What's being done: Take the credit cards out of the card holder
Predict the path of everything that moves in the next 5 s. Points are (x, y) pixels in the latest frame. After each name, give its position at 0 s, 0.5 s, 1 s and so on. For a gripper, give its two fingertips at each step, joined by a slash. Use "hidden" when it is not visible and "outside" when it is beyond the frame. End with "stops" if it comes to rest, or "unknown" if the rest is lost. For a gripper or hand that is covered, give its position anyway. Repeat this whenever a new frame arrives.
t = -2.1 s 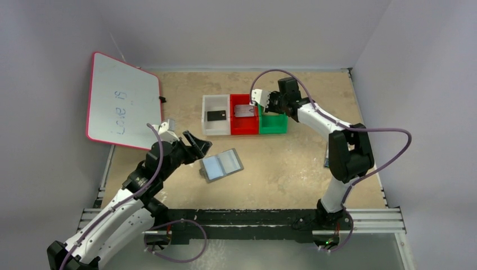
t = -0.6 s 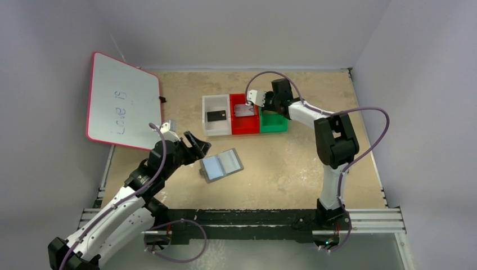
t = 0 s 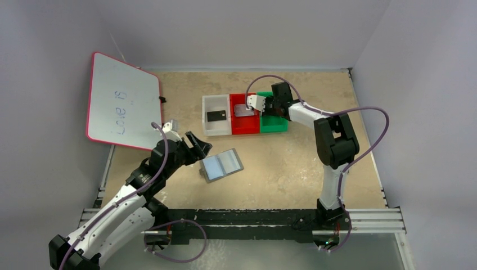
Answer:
robot's left gripper: (199, 149)/(211, 145) (199, 150)/(211, 145) (196, 154)/(209, 148) (194, 163)/(208, 156) (195, 167)/(208, 162) (199, 170)/(207, 166) (203, 169)/(207, 167) (204, 169)/(206, 168) (205, 168)/(207, 168) (205, 168)/(207, 168) (198, 162)/(202, 160)
robot's right gripper: (269, 109)/(270, 107) (270, 105)/(271, 103) (263, 86)/(269, 82) (234, 149)/(239, 149) (227, 157)/(232, 157) (224, 159)/(230, 159) (220, 161)/(226, 161) (230, 159)/(237, 158) (228, 161)/(232, 160) (213, 163)/(217, 163) (208, 162)/(212, 160)

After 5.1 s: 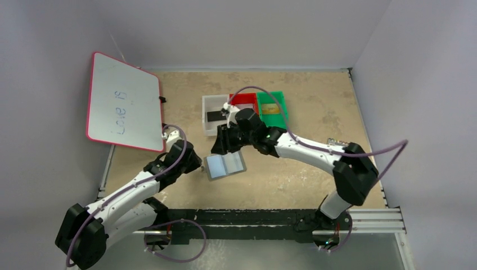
robot's left gripper: (197, 162)/(201, 160) (202, 164)/(209, 161) (204, 168)/(210, 165) (205, 168)/(207, 167) (206, 167)/(208, 167) (206, 167)/(208, 167) (206, 167)/(207, 166) (204, 166)/(207, 164) (206, 167)/(210, 165) stops
robot's right gripper: (212, 151)/(218, 148) (229, 160)/(238, 159) (228, 162)/(237, 162) (222, 163)/(228, 163) (216, 167)/(222, 166) (210, 165)/(215, 165) (217, 164)/(219, 164) (228, 159)/(236, 158) (227, 161)/(235, 160) (220, 163)/(228, 162) (229, 159)/(239, 158)

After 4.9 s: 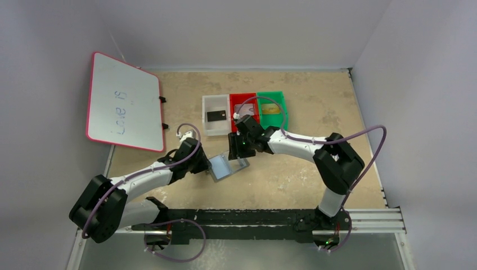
robot's left gripper: (208, 166)/(211, 164) (208, 166)/(211, 164) (208, 166)/(211, 164) (209, 166)/(211, 165) (205, 165)/(209, 164) (204, 159)/(209, 156) (223, 157)/(228, 154) (226, 162)/(231, 159) (229, 163)/(232, 161) (228, 164)/(228, 164) (227, 164)/(227, 164)
robot's right gripper: (228, 159)/(238, 158) (230, 161)/(239, 160) (228, 162)/(234, 161) (222, 162)/(228, 161) (210, 167)/(216, 165) (220, 147)/(227, 146) (236, 153)/(240, 153) (236, 158)/(239, 158) stops

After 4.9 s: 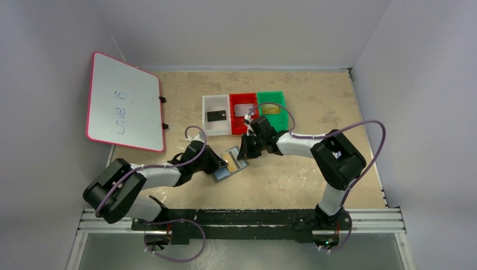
gold card with black stripe: (232, 161) (230, 162) (228, 162) (227, 163) (221, 162) (215, 162) (214, 159) (215, 155) (218, 149) (220, 146) (221, 143)
robot's left gripper: (227, 164)/(227, 164) (224, 164)/(224, 164) (223, 164)/(223, 164) (223, 164)/(223, 164) (217, 165)/(217, 165) (213, 162)/(213, 162) (212, 161)/(212, 161) (214, 153)/(214, 153) (215, 150)/(215, 150) (217, 147)/(217, 147) (218, 145)/(218, 145)
robot's right gripper: (237, 159)/(238, 159) (240, 159)/(243, 159) (235, 159)/(237, 159) (228, 159)/(229, 159) (229, 162)/(230, 162) (228, 160)/(230, 160) (227, 147)/(231, 147) (223, 152)/(230, 153) (221, 150)/(227, 151) (222, 146)/(227, 148) (226, 143)/(227, 144)

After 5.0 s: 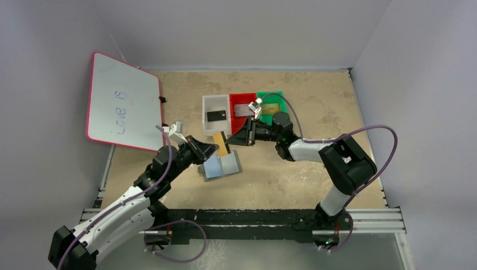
gold card with black stripe: (221, 143) (222, 142) (224, 139) (236, 128) (260, 105) hidden hidden hidden hidden hidden hidden
robot's left gripper: (218, 145)/(218, 145) (218, 144)/(218, 144) (215, 146)/(219, 144) (207, 146)/(214, 143) (206, 148)/(213, 145) (205, 150)/(212, 147) (203, 150)/(211, 147) (201, 148)/(208, 146) stops
robot's right gripper: (226, 143)/(227, 144) (228, 142)/(228, 142) (228, 143)/(228, 143) (238, 129)/(238, 129) (265, 102)/(265, 102) (272, 108)/(272, 108) (272, 110)/(272, 110) (272, 107)/(272, 107) (270, 104)/(270, 104) (270, 108)/(270, 107) (269, 110)/(270, 104)

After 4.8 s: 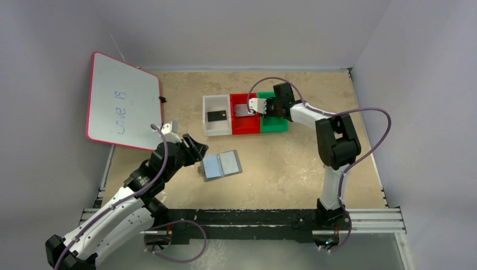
robot's left gripper: (199, 149)/(207, 146) (199, 148)/(207, 146) (201, 155)/(209, 151) (196, 160)/(206, 155) (196, 164)/(206, 159) (200, 168)/(207, 165) (203, 170)/(206, 169) (204, 170)/(207, 169) (199, 166)/(203, 164) (195, 159)/(200, 156) (198, 160)/(204, 157)
robot's right gripper: (270, 111)/(270, 106) (269, 105)/(271, 98) (265, 94)/(284, 91) (236, 141)/(249, 144) (225, 156)/(235, 157) (225, 160)/(235, 162) (225, 160)/(233, 161) (220, 161)/(226, 162) (210, 162)/(216, 162) (211, 154)/(217, 153) (219, 160)/(229, 159)

